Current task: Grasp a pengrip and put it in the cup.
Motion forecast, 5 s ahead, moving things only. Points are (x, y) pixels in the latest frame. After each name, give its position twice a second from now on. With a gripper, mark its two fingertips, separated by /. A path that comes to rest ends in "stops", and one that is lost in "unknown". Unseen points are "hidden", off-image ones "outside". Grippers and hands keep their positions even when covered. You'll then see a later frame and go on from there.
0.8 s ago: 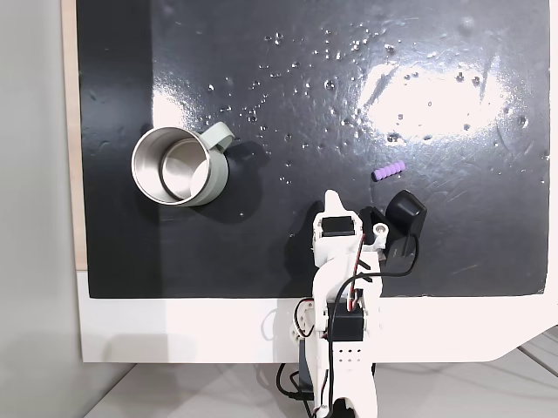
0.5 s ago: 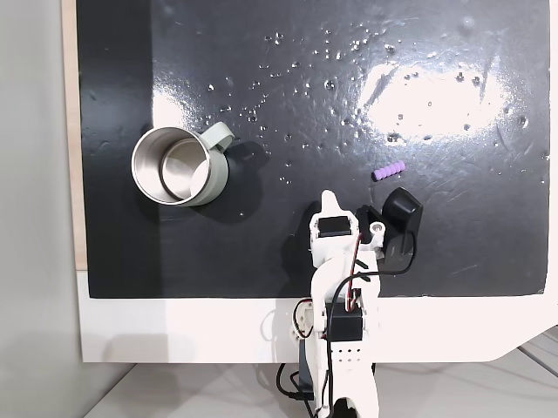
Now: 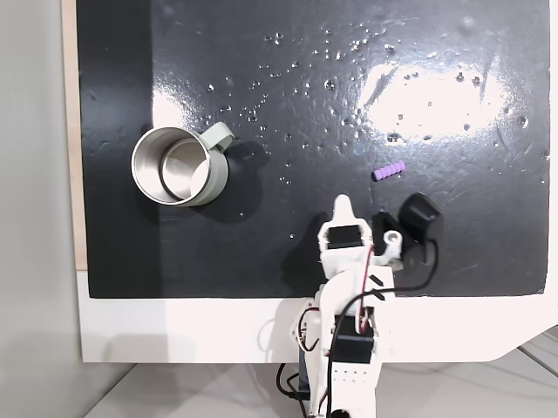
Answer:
purple pen grip: (388, 171) (388, 171) (388, 171) (388, 171) (388, 170) (384, 174) (356, 175) hidden hidden hidden hidden
gripper: (349, 198)/(349, 198) (397, 191)/(397, 185) (398, 180)/(396, 156) (404, 180)/(403, 157) (405, 174)/(404, 152) (393, 173)/(392, 168) (377, 170)/(377, 168) (300, 160)/(300, 159) (188, 150)/(187, 148) (168, 166)/(153, 151) unknown

